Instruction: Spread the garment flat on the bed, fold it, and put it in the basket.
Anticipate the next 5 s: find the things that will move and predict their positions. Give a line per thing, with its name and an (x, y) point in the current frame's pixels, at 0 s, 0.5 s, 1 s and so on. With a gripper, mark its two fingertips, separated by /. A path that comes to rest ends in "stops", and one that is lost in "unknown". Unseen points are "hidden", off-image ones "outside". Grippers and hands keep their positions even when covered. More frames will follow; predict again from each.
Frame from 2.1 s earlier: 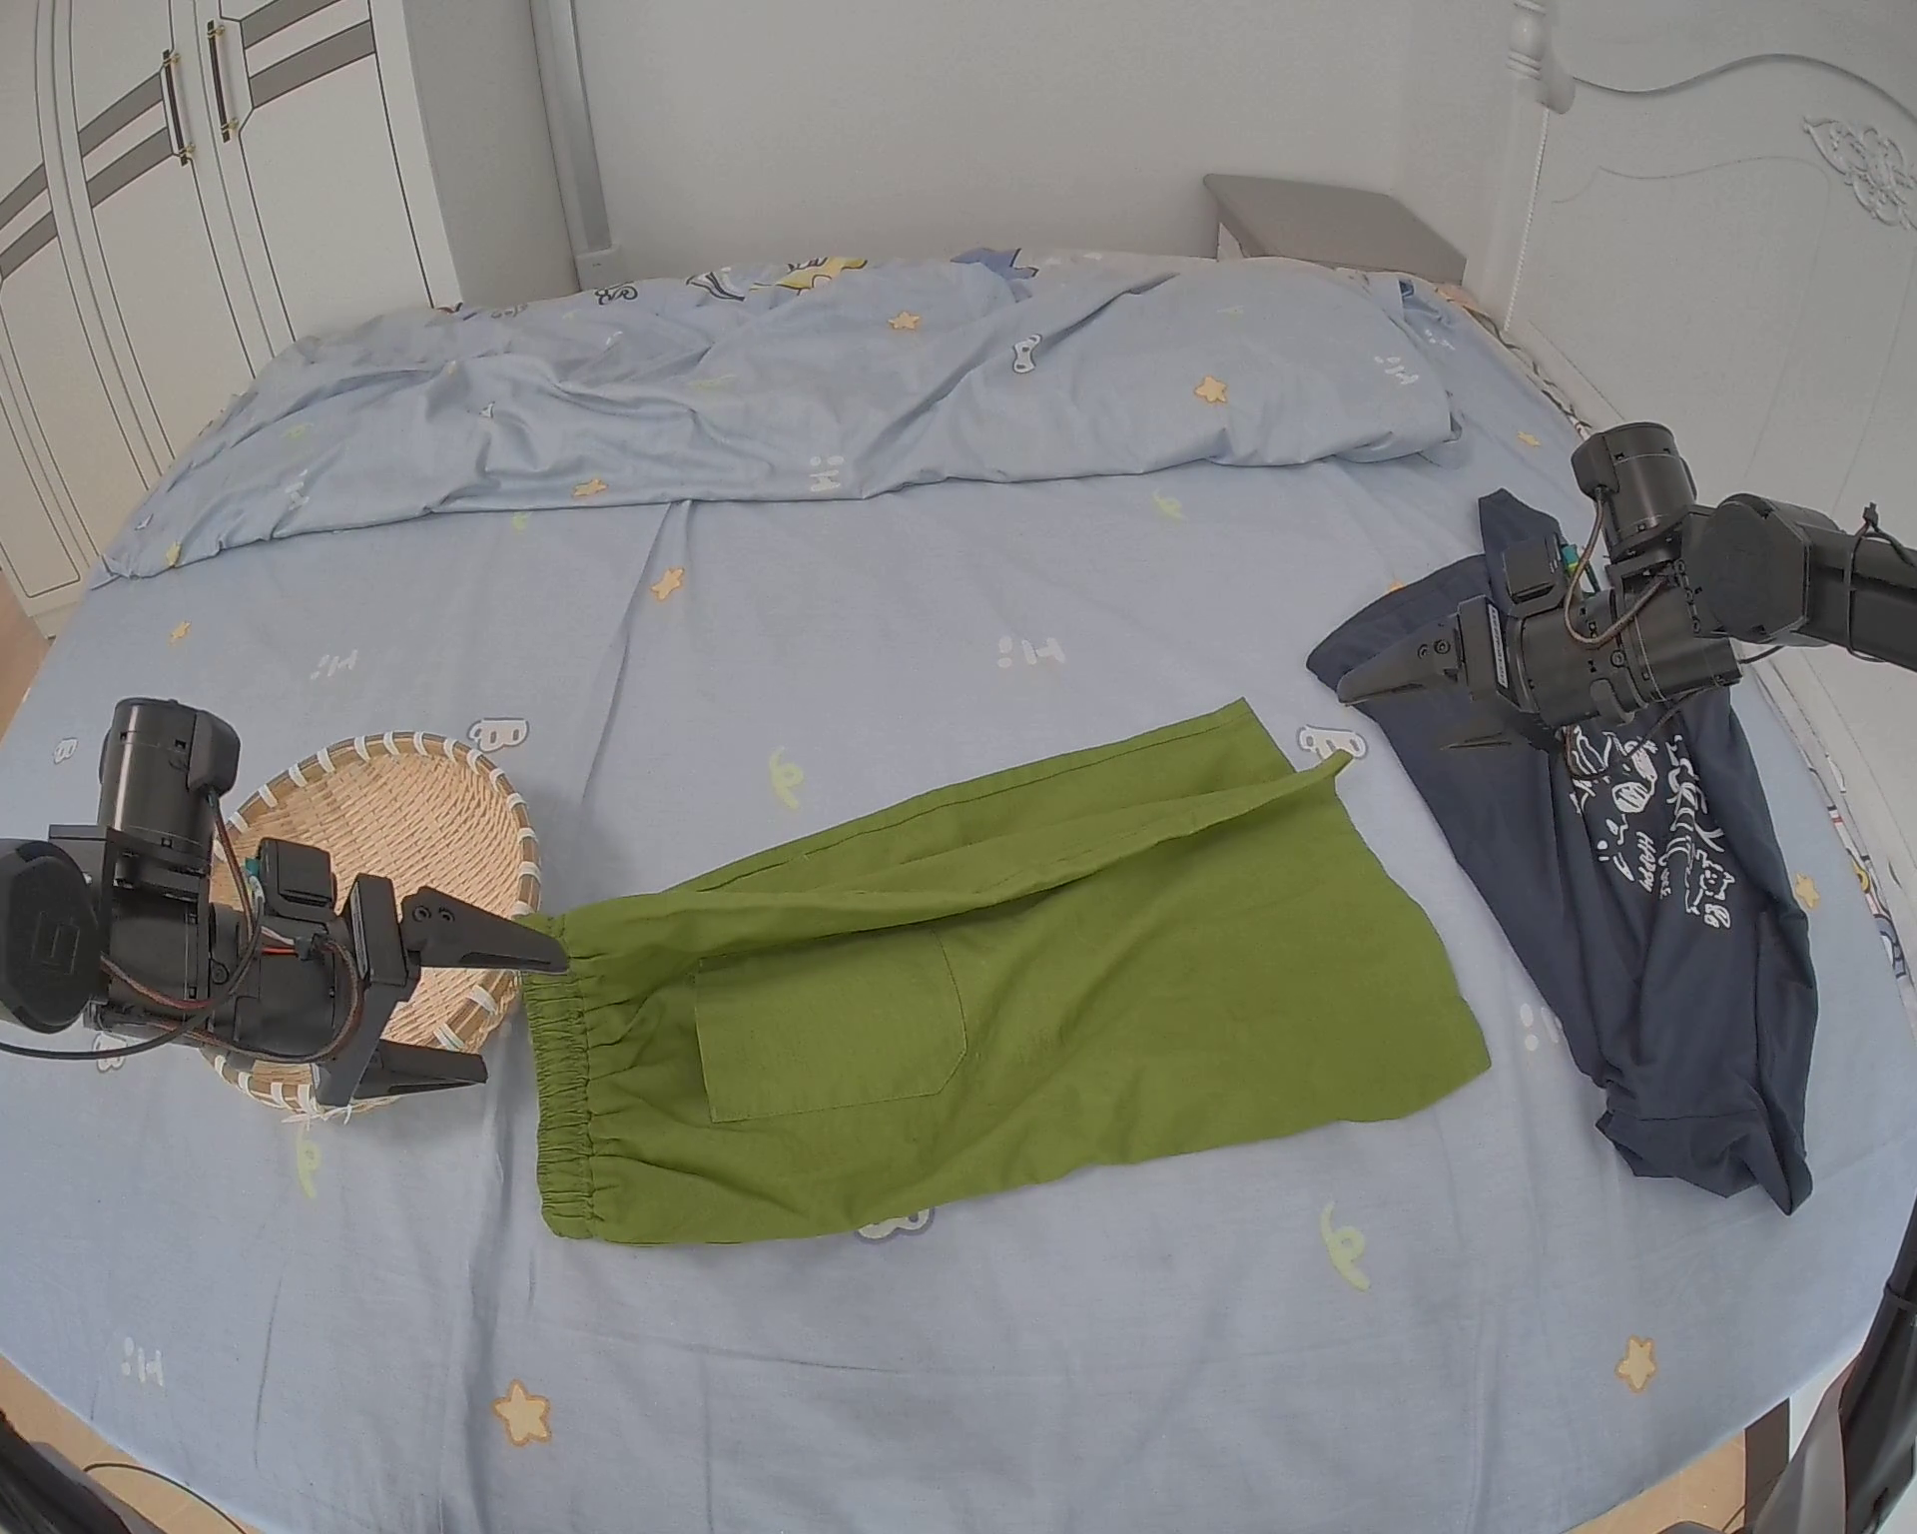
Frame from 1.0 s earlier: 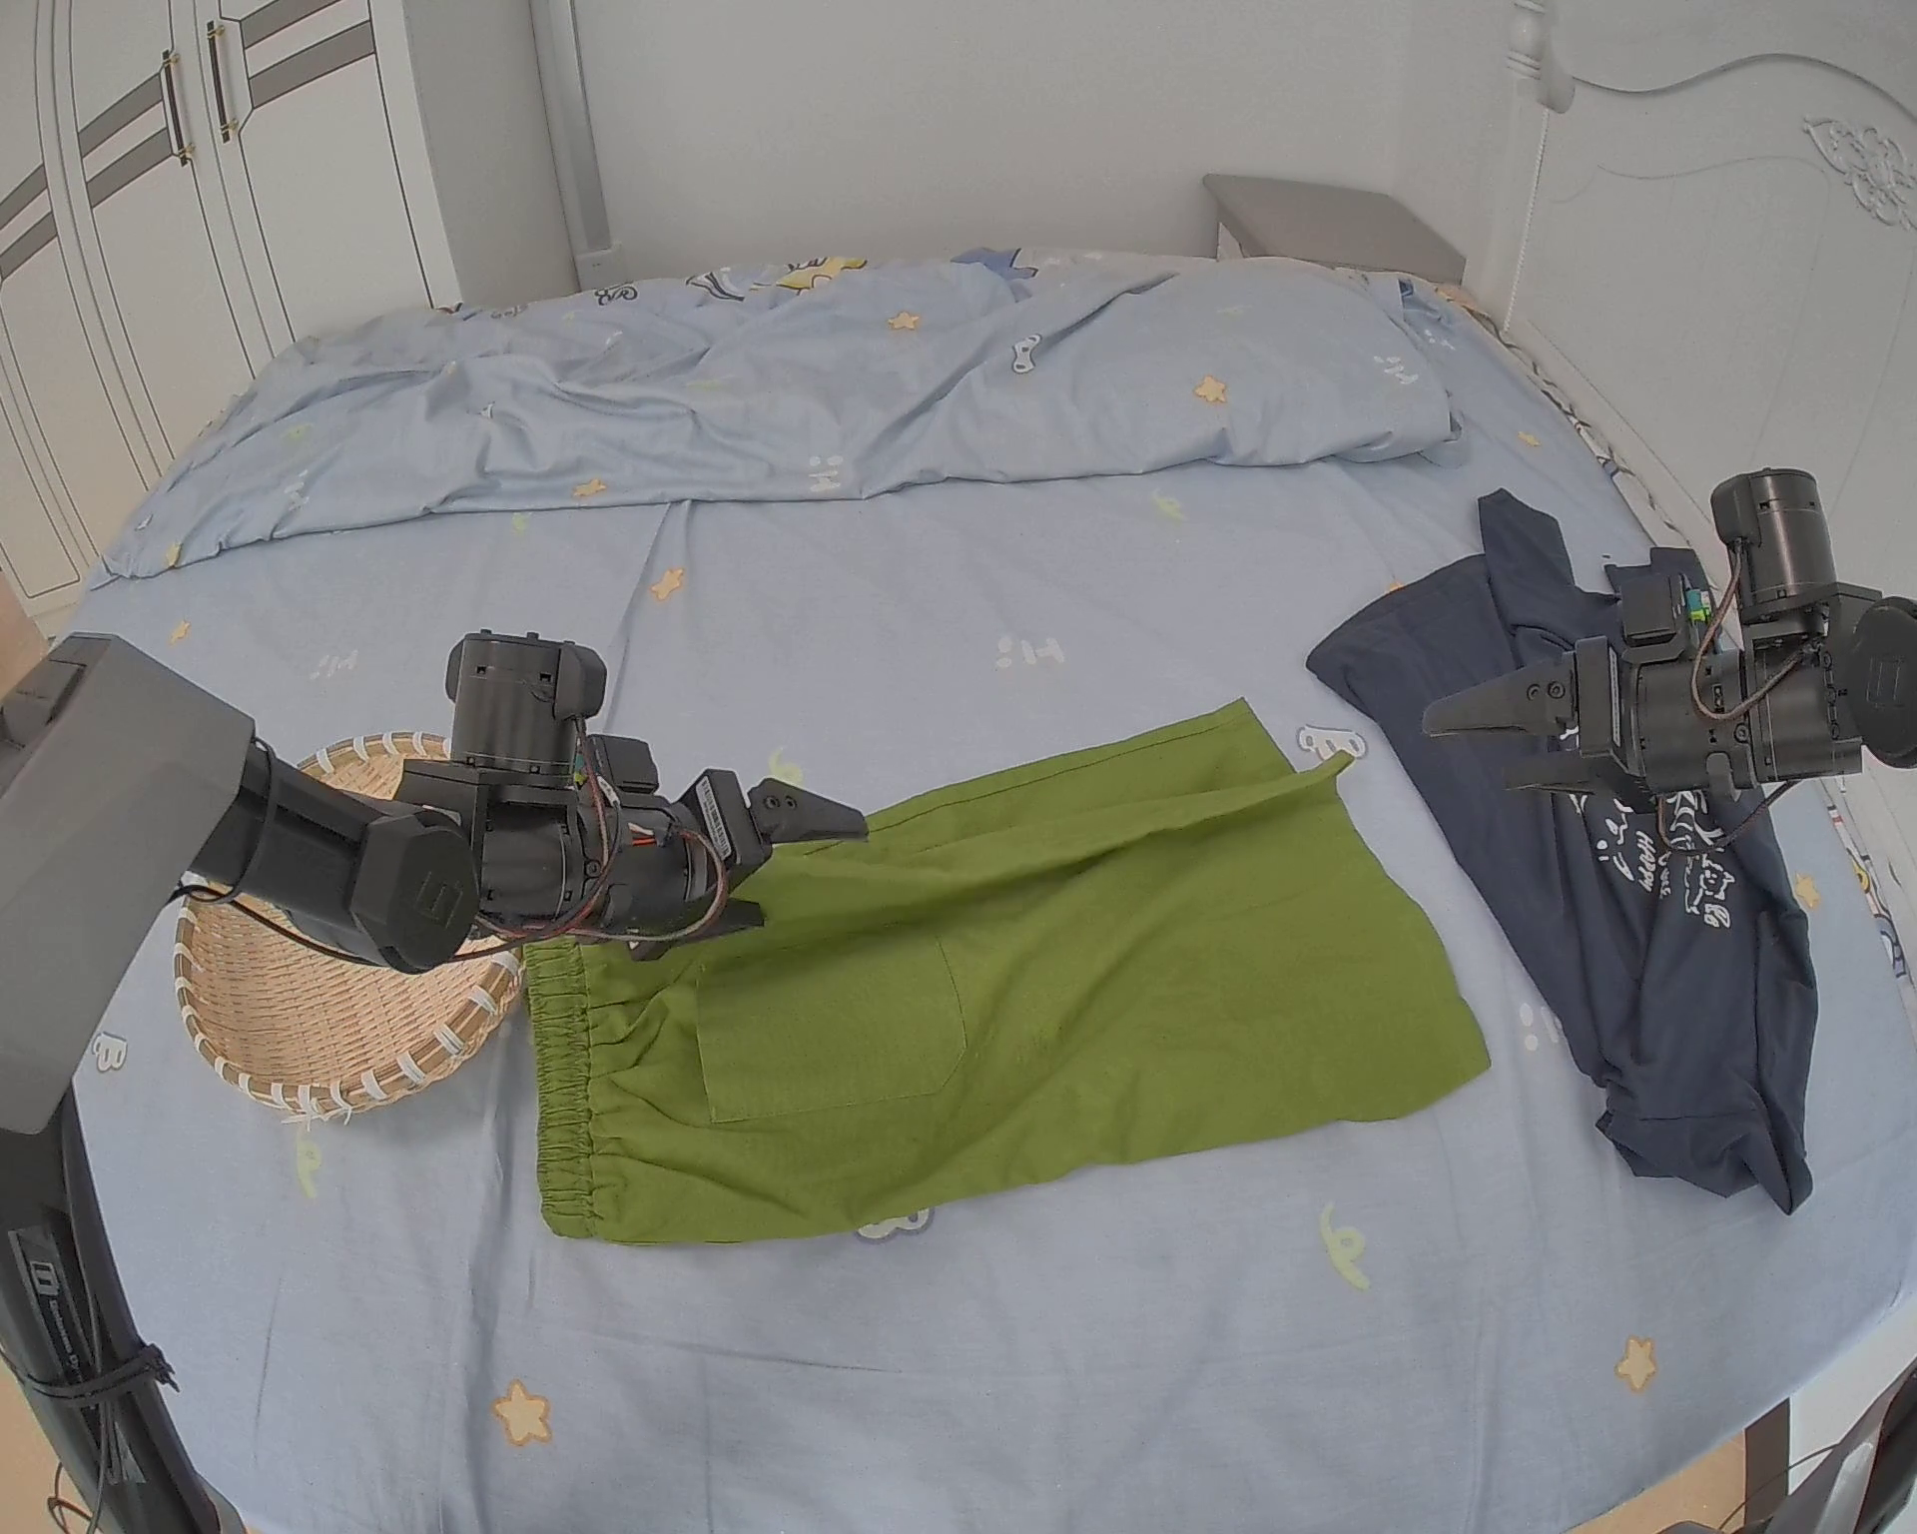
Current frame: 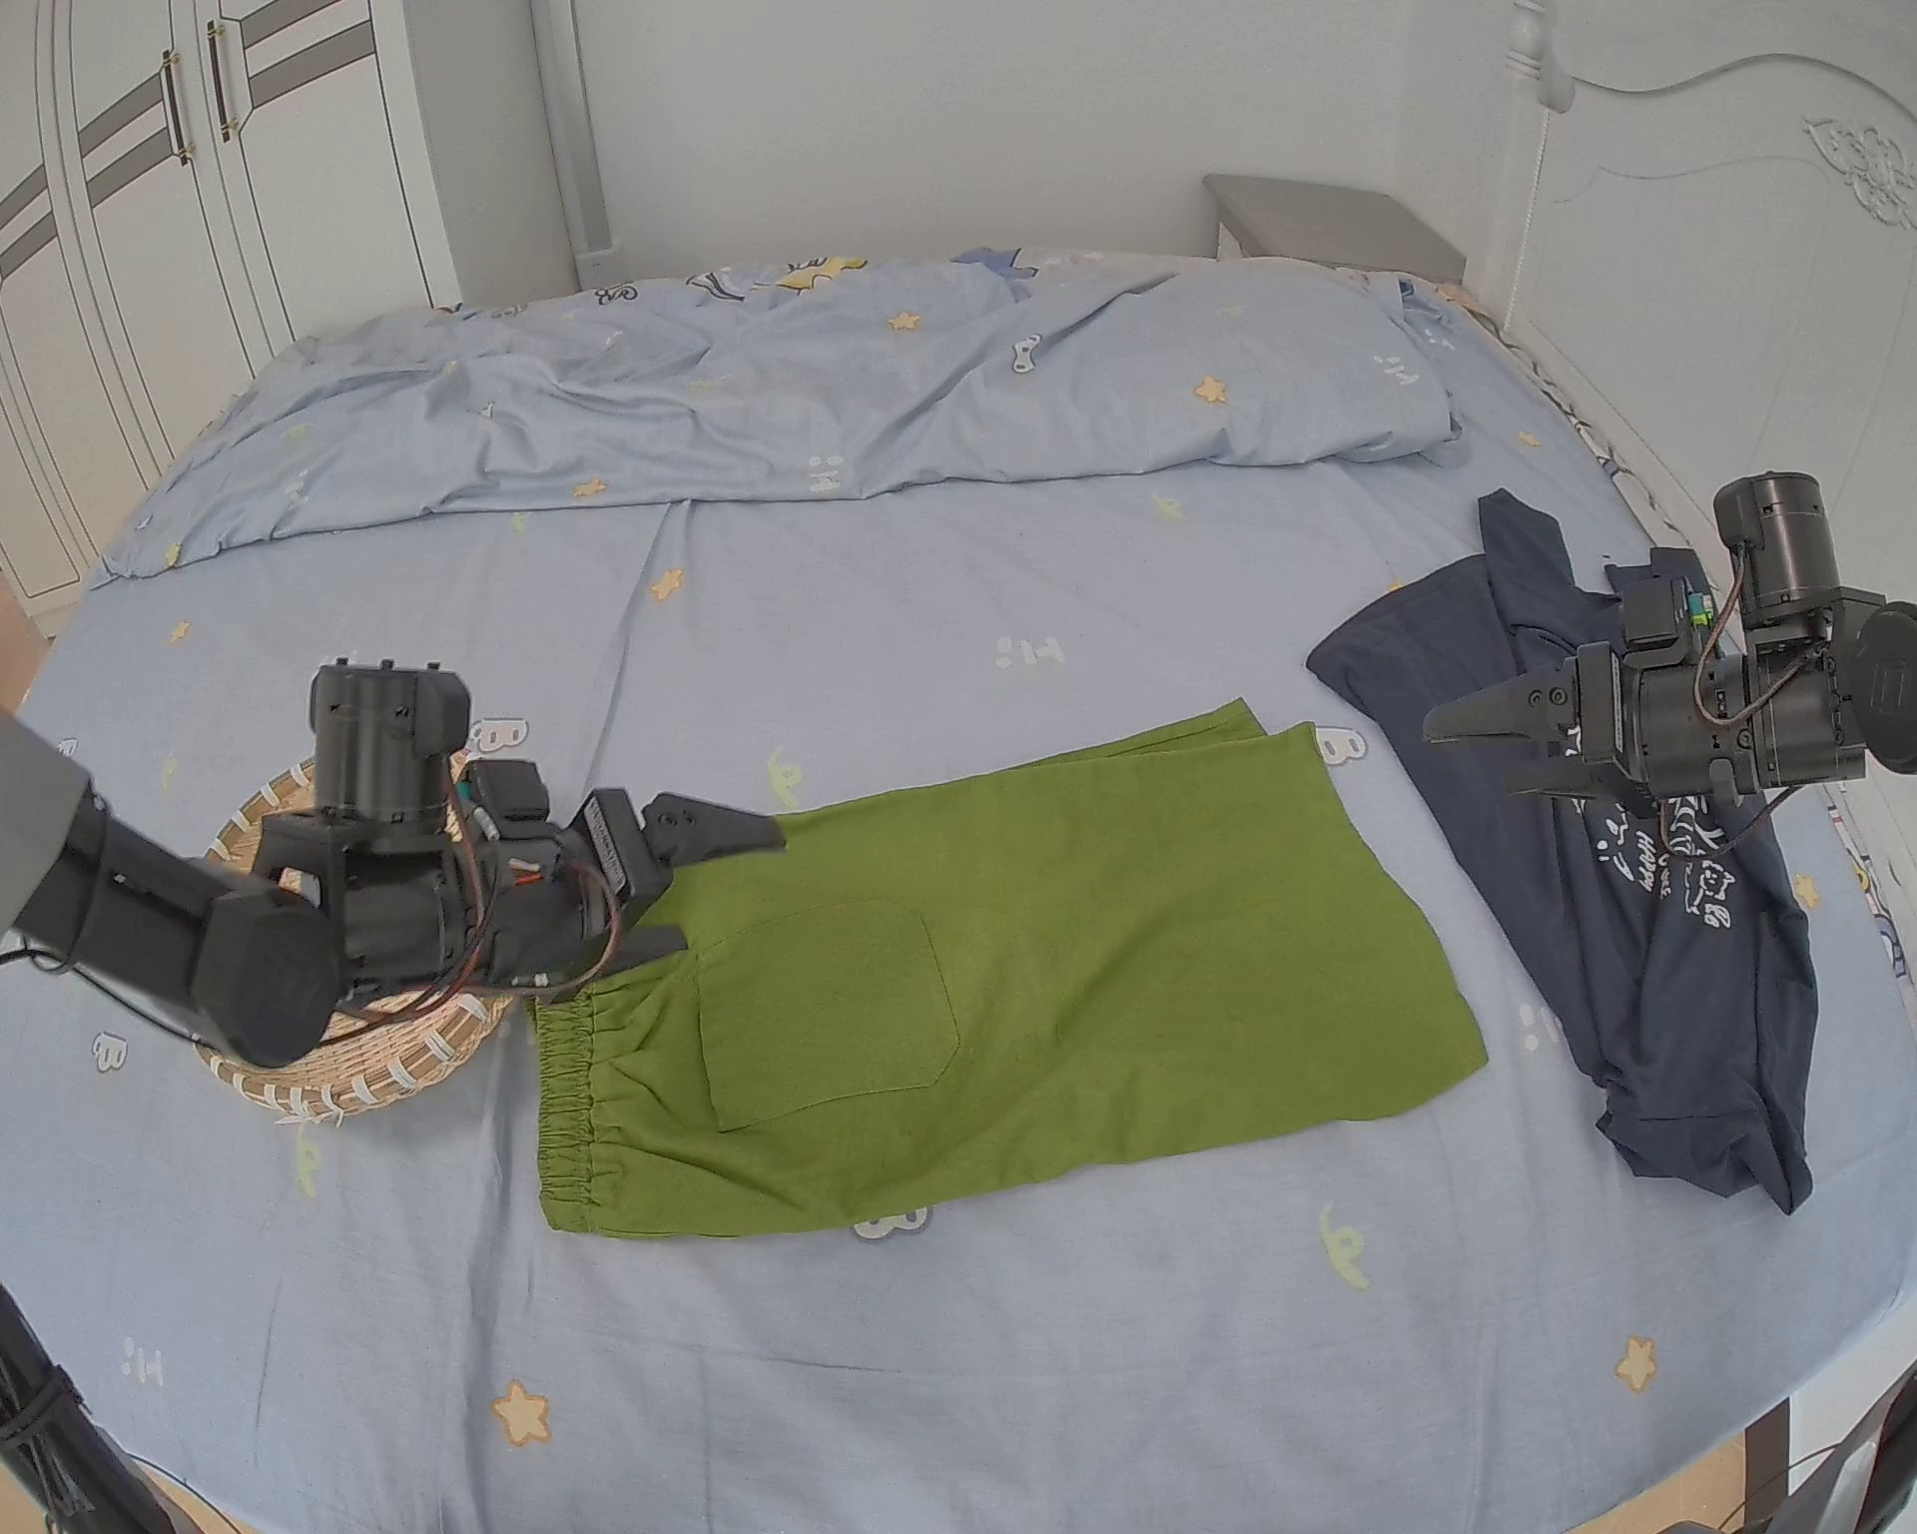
robot's left gripper: (676, 926)/(767, 830) (539, 1140)/(624, 1089) (520, 1101)/(596, 1053) (538, 1130)/(616, 1083) (554, 1122)/(630, 1080) (590, 1102)/(601, 1096) stops
robot's right gripper: (1423, 733)/(1498, 781) (1424, 739)/(1498, 785) (1416, 747)/(1490, 790) (1411, 742)/(1485, 784) (1410, 746)/(1484, 787) (1410, 746)/(1484, 788) (1382, 810)/(1458, 845) (1353, 874)/(1429, 895) (1325, 897)/(1401, 915) (1306, 920)/(1383, 936) (1331, 940)/(1341, 943)

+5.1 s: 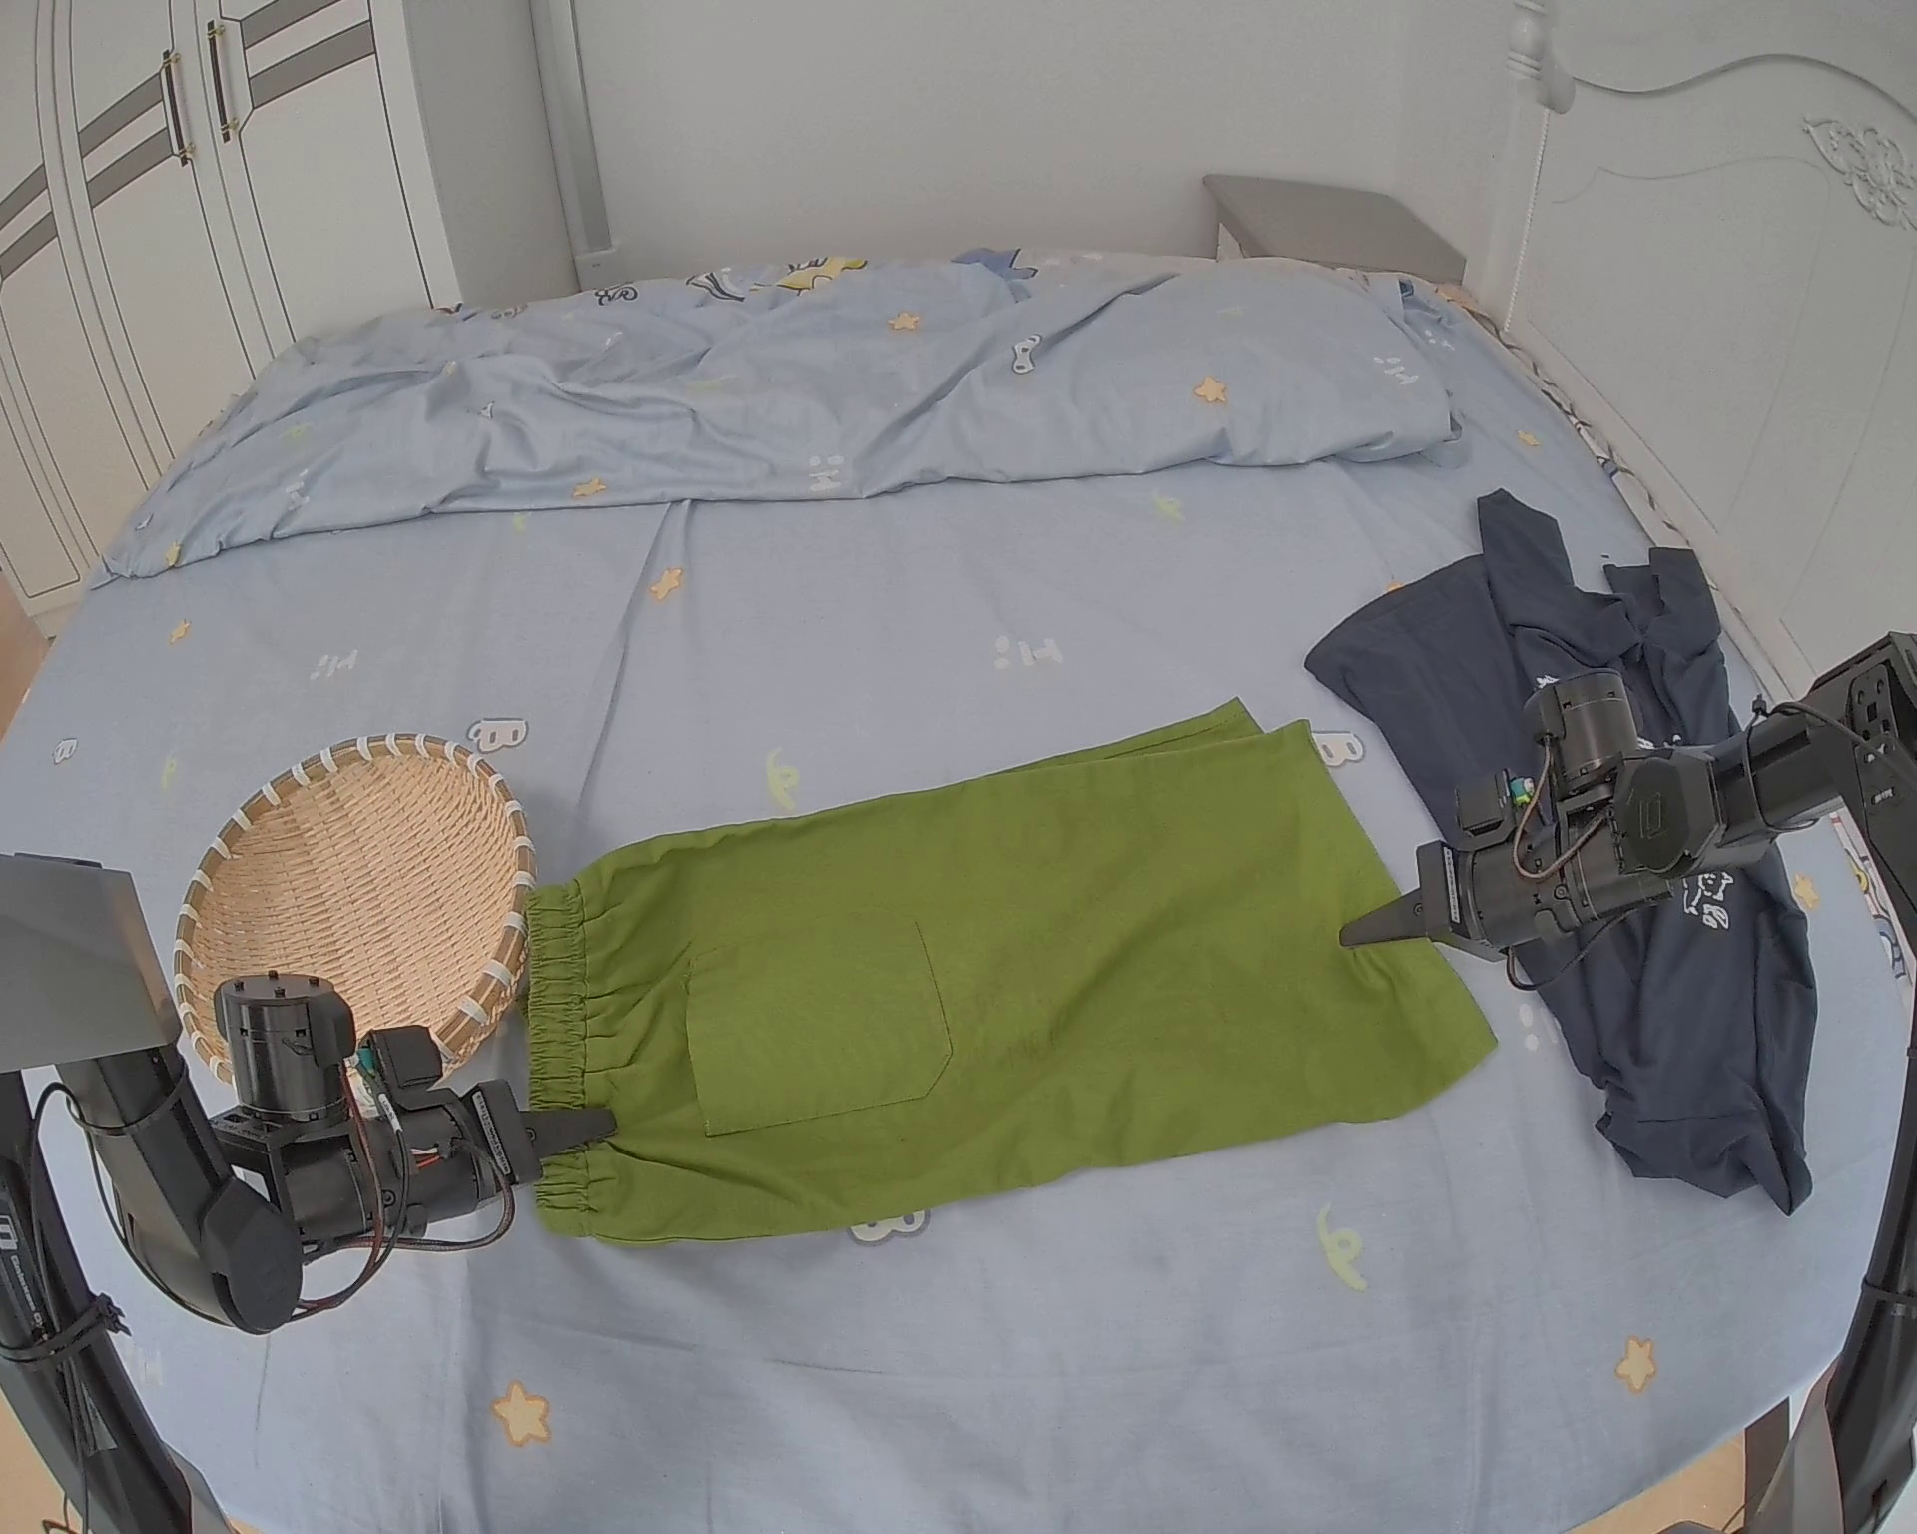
green shorts: (1000, 977) (1009, 971) (1039, 1059) (1064, 1170) (1043, 1272) (1009, 1297) stops
robot's left gripper: (587, 1115)/(599, 1109) (585, 1114)/(597, 1107) (572, 1204)/(585, 1195) (543, 1229)/(558, 1224) (522, 1334)/(537, 1333) (512, 1347)/(527, 1347) stops
robot's right gripper: (1335, 939)/(1341, 940) (1357, 927)/(1363, 930) (1413, 921)/(1419, 924) (1482, 1128)/(1488, 1130) (1471, 1293)/(1477, 1292) (1452, 1271)/(1512, 1272) (1438, 1012)/(1498, 1020) (1370, 1045)/(1435, 1043) (1363, 1064)/(1427, 1062) (1400, 1073)/(1404, 1073) (1415, 1056)/(1428, 1055)

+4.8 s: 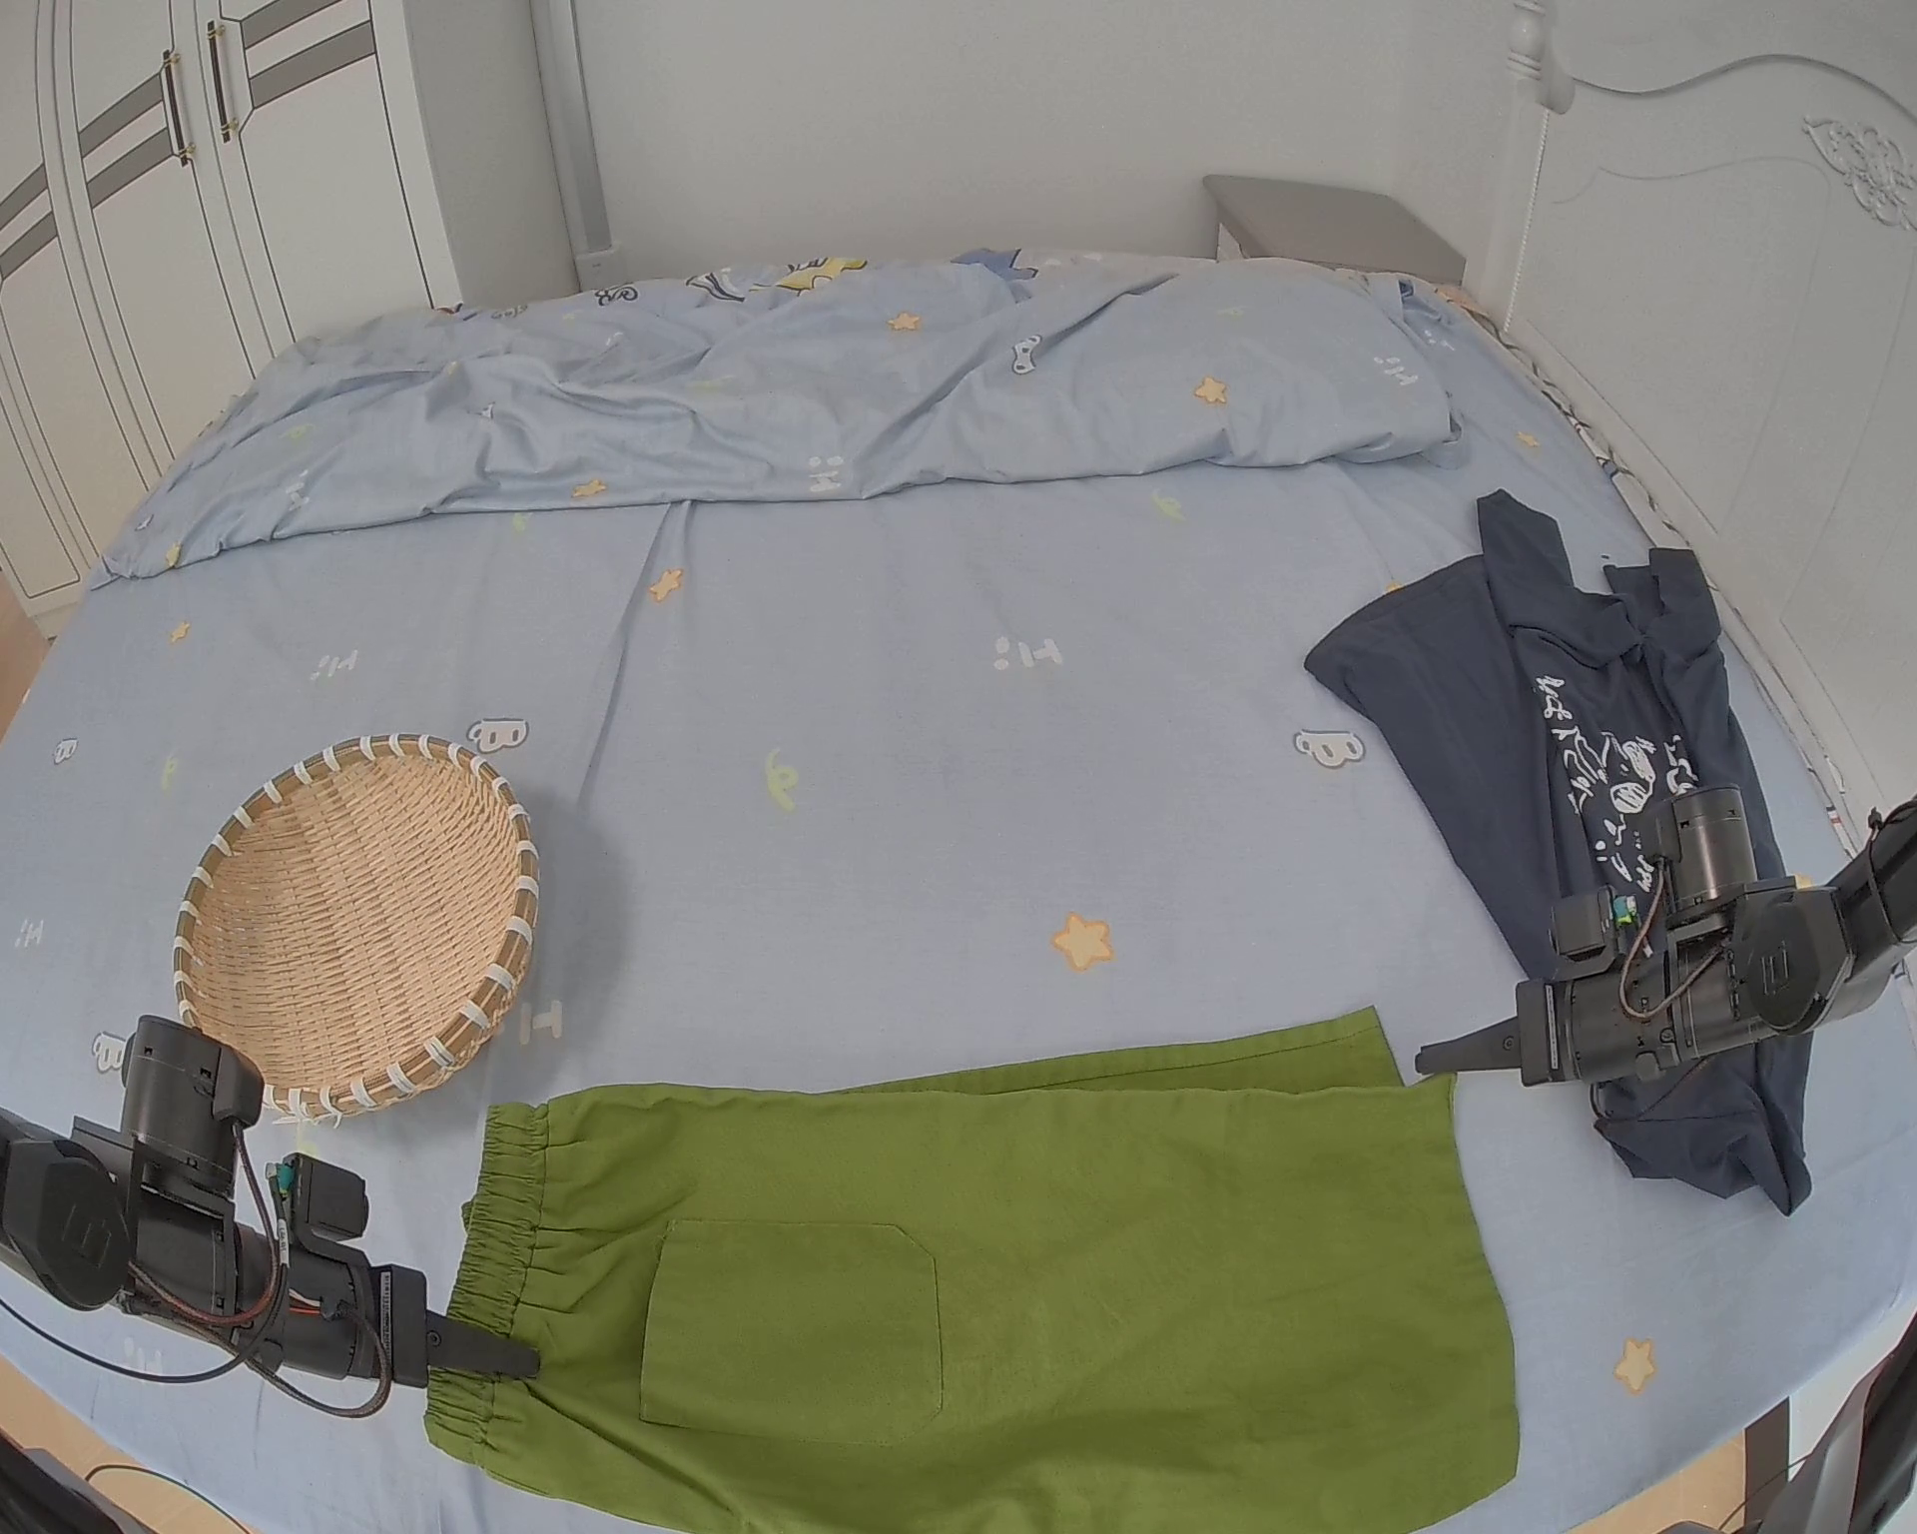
green shorts: (997, 1297) (997, 1297) (997, 1297) (999, 1296) (1000, 1294) (1000, 1284) (994, 1281) (948, 1272) (849, 1247) (828, 1228) (913, 1235)
robot's left gripper: (510, 1349)/(525, 1349) (511, 1353)/(526, 1353) (512, 1353)/(527, 1353) (512, 1353)/(527, 1354) (511, 1353)/(526, 1353) (501, 1362)/(516, 1363) (501, 1359)/(517, 1360) (457, 1282)/(473, 1284) (316, 1176)/(332, 1178) (357, 1075)/(375, 1081) (645, 1074)/(671, 1087)
robot's right gripper: (1411, 1065)/(1415, 1064) (1382, 1057)/(1446, 1041) (1372, 1092)/(1435, 1071) (1395, 1101)/(1401, 1098) (1401, 1033)/(1407, 1032) (1373, 970)/(1379, 969) (1339, 1001)/(1378, 993) (1375, 952)/(1438, 953) (1416, 974)/(1477, 974) (1431, 979)/(1491, 980) (1435, 986)/(1496, 986)

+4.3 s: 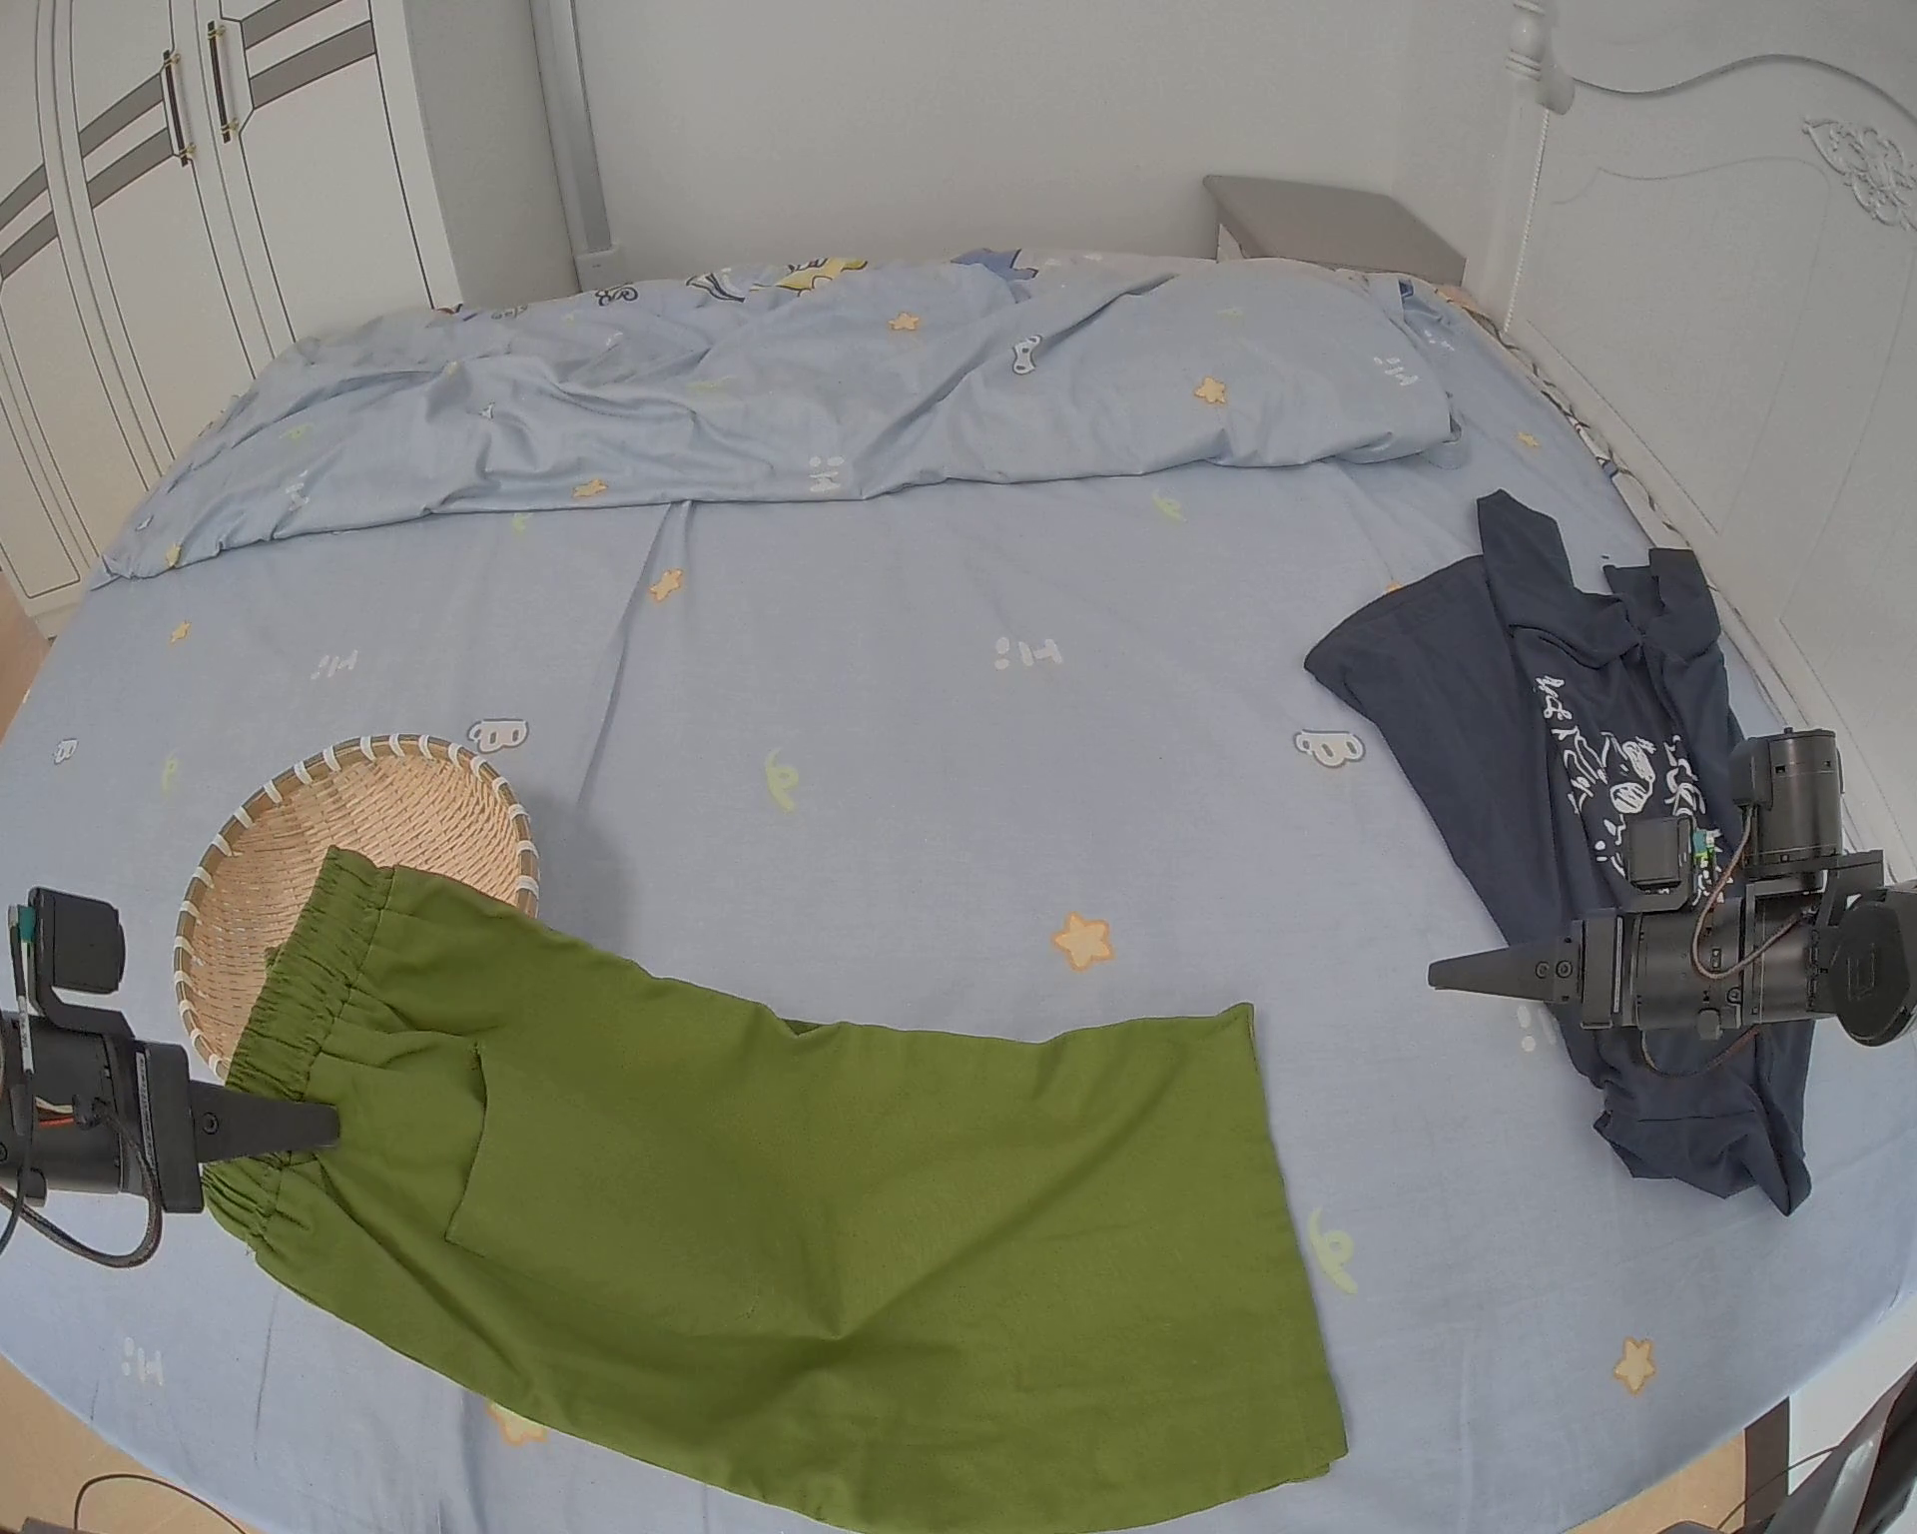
green shorts: (794, 1225) (879, 1232) (964, 1239) (1048, 1246) (1087, 1246) (1108, 1246) (1117, 1261) stops
robot's left gripper: (305, 1099)/(321, 1103) (505, 1062)/(526, 1072) (844, 1143)/(874, 1161) (1065, 1169)/(1098, 1188) (1227, 1226)/(1261, 1247) (1294, 1173)/(1421, 1234) (1251, 1186)/(1452, 1227) (790, 1189)/(911, 1165) (845, 1176)/(938, 1142) (893, 1269)/(987, 1241) (838, 1256)/(928, 1225)

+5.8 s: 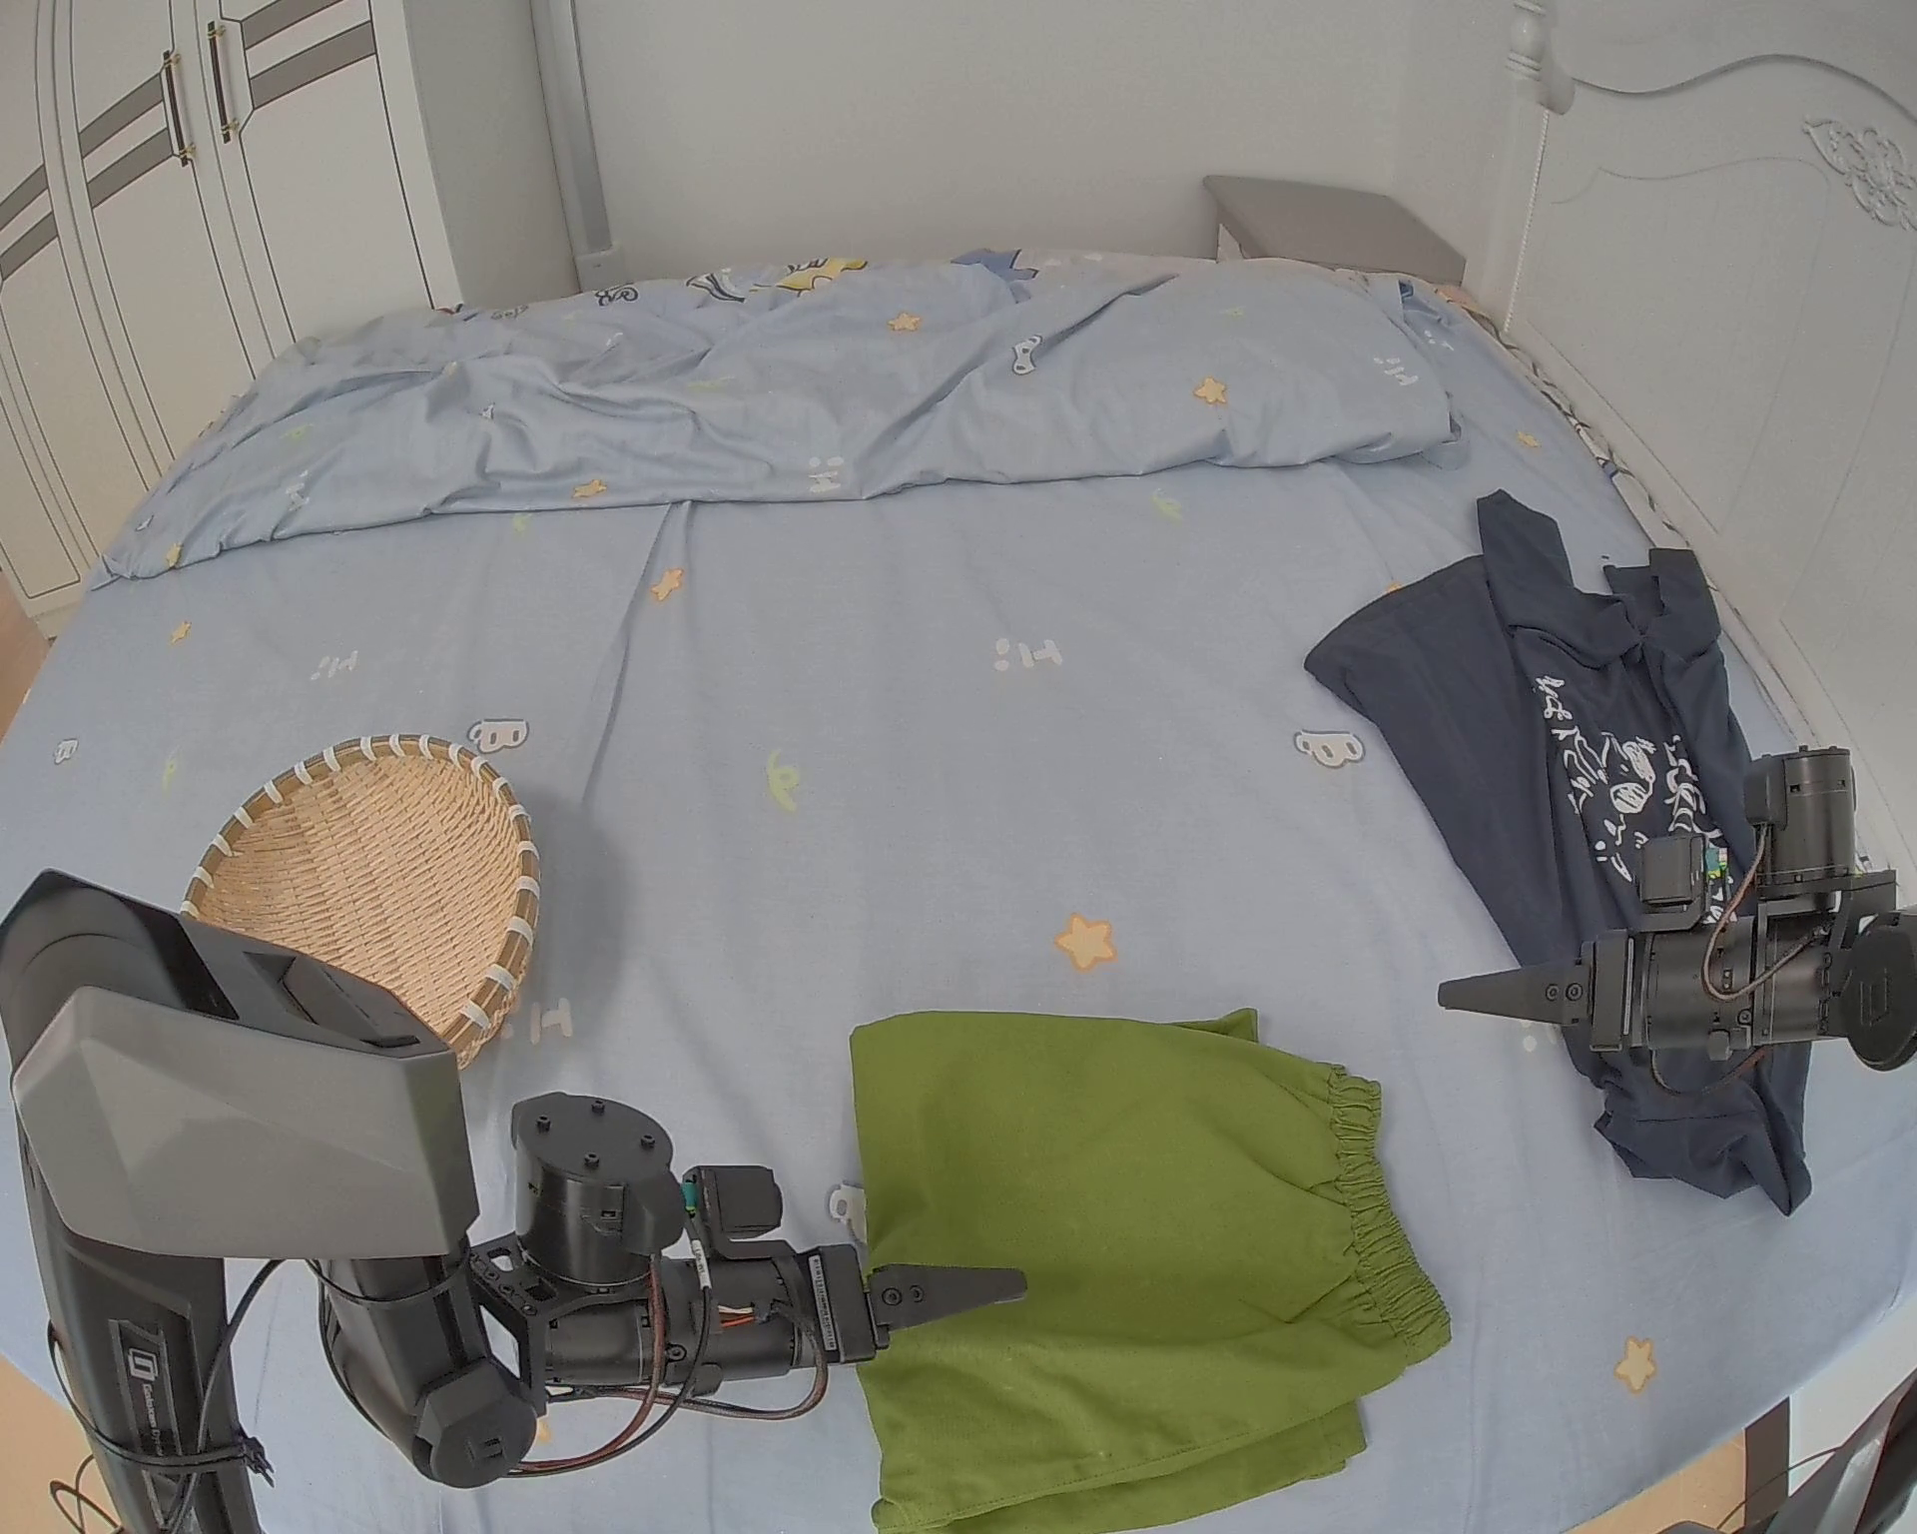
green shorts: (1123, 1264) (1125, 1262) (1087, 1252) (1022, 1237) (956, 1143) (889, 1028) (849, 952) (827, 976) (795, 931) (690, 813) (583, 762)
robot's left gripper: (907, 1294)/(1006, 1274) (955, 1289)/(1063, 1263) (1018, 1261)/(1033, 1257) (925, 1228)/(938, 1222) (844, 1063)/(857, 1059) (826, 951)/(840, 946) (838, 894)/(852, 890) (795, 873)/(807, 867) (814, 796)/(827, 790) (653, 637)/(663, 631) (494, 562)/(501, 555)

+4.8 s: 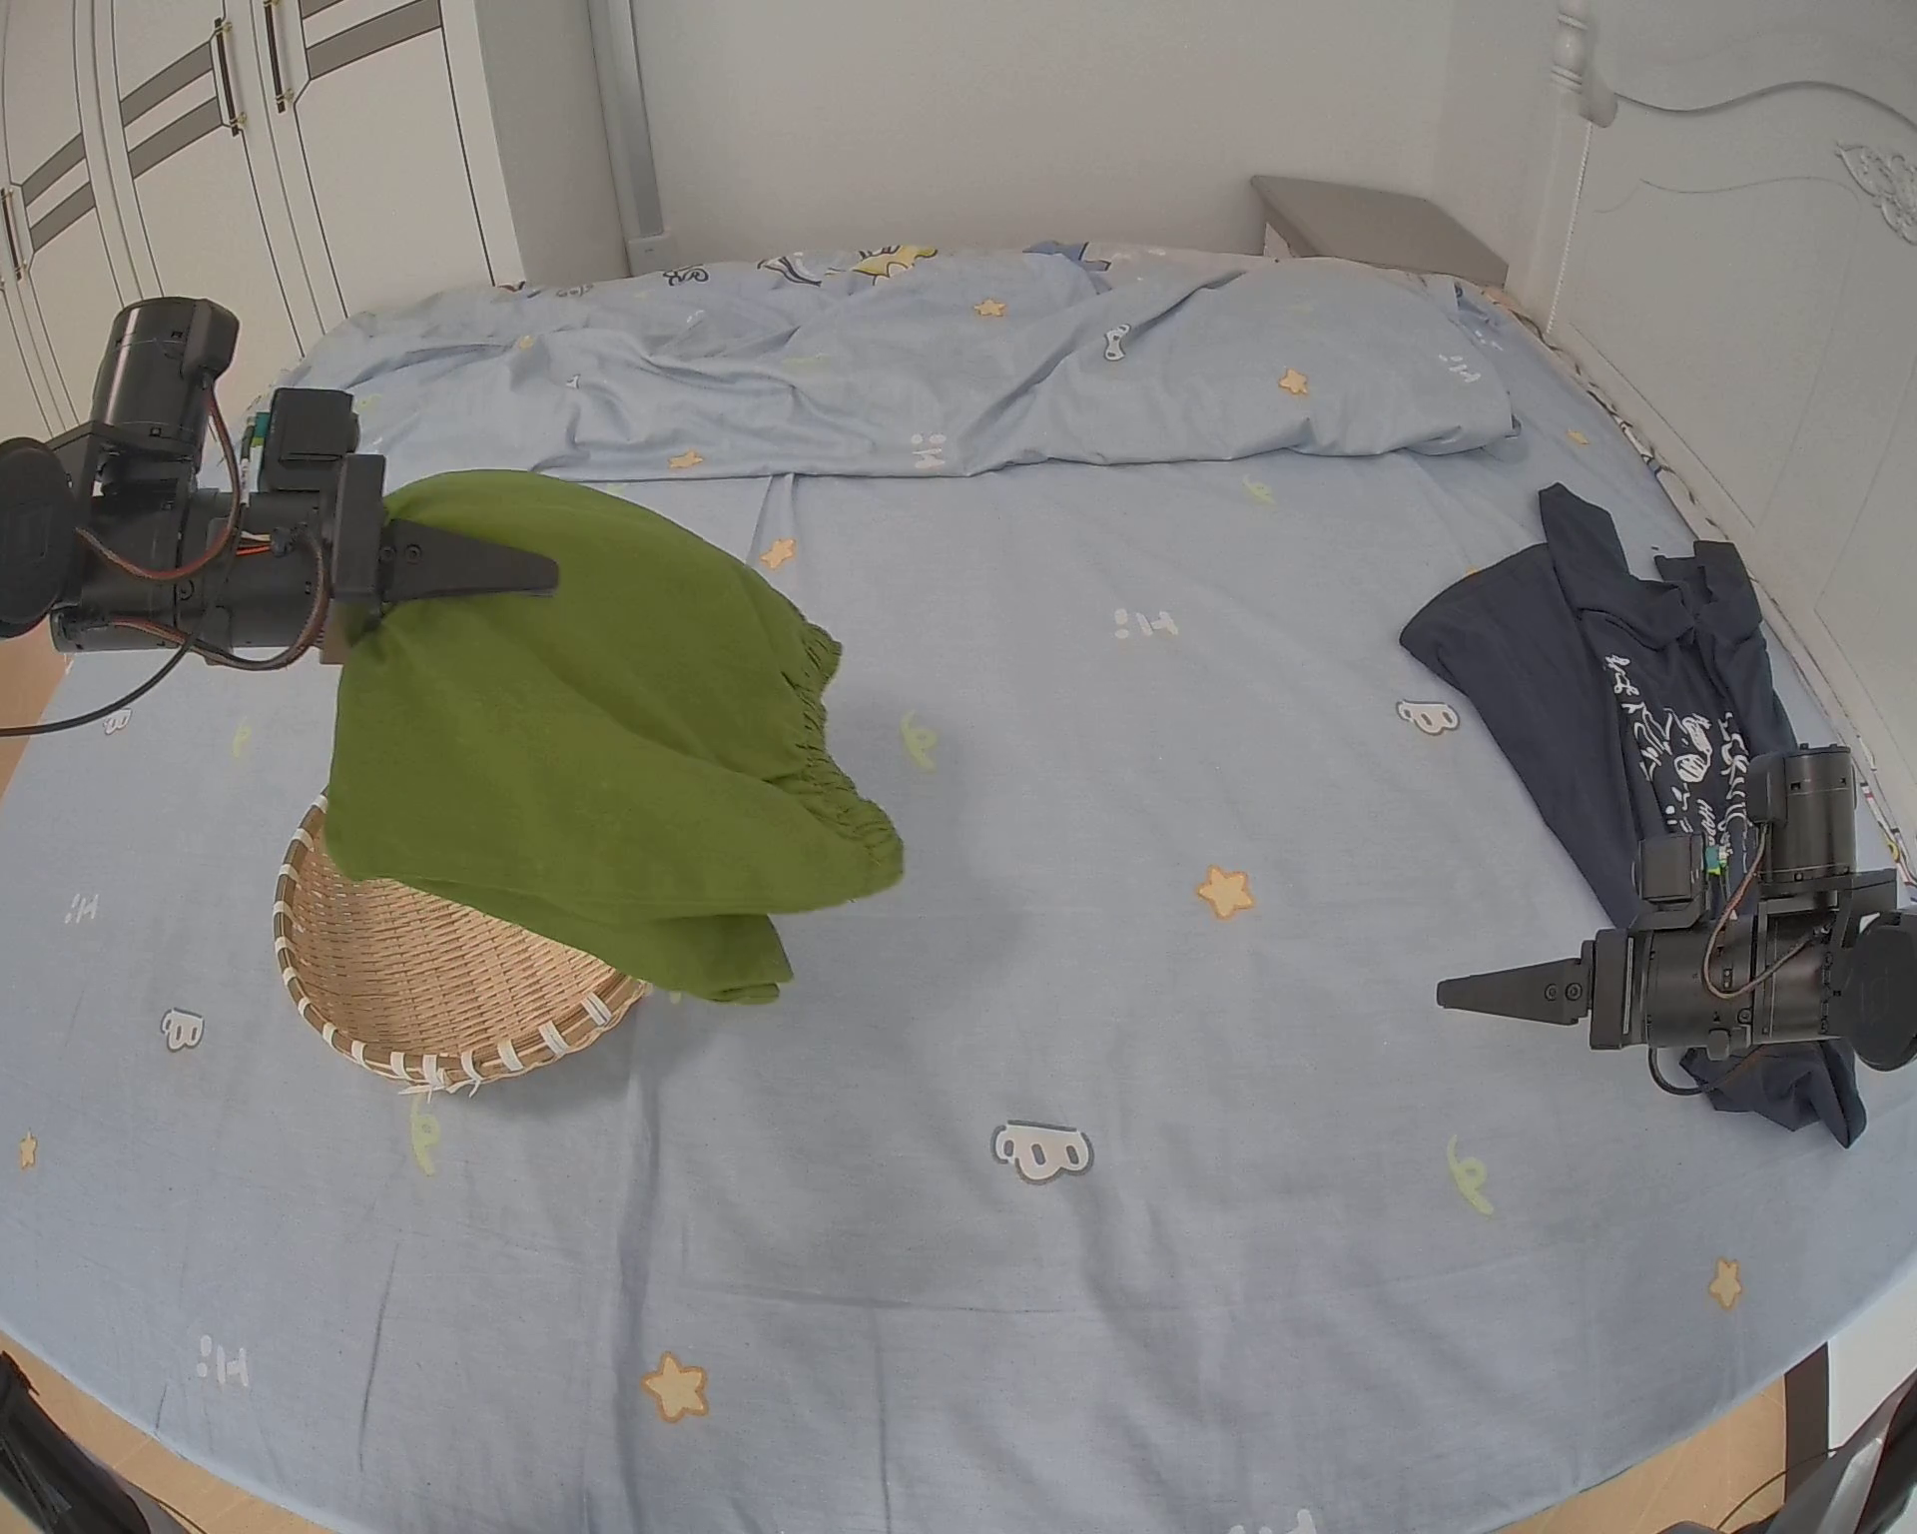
green shorts: (596, 734) (562, 805) (532, 846) stops
robot's left gripper: (535, 565)/(541, 558) (469, 701)/(475, 695) (409, 815)/(416, 809) (409, 812)/(417, 805) (428, 845)/(438, 839) (443, 868)/(455, 861) (339, 864)/(452, 816) (244, 811)/(374, 754) (127, 961)/(248, 912) (92, 1302)/(182, 1322) (140, 1315)/(272, 1402)
robot's right gripper: (1434, 997)/(1495, 989) (1435, 996)/(1496, 988) (1437, 996)/(1497, 981) (1435, 999)/(1495, 984) (1435, 999)/(1495, 984) (1434, 1001)/(1495, 985) (1435, 1001)/(1495, 986) (1465, 992)/(1530, 963) (1646, 1078)/(1683, 1005) (1710, 1381)/(1741, 1247) outside/(1721, 1383)

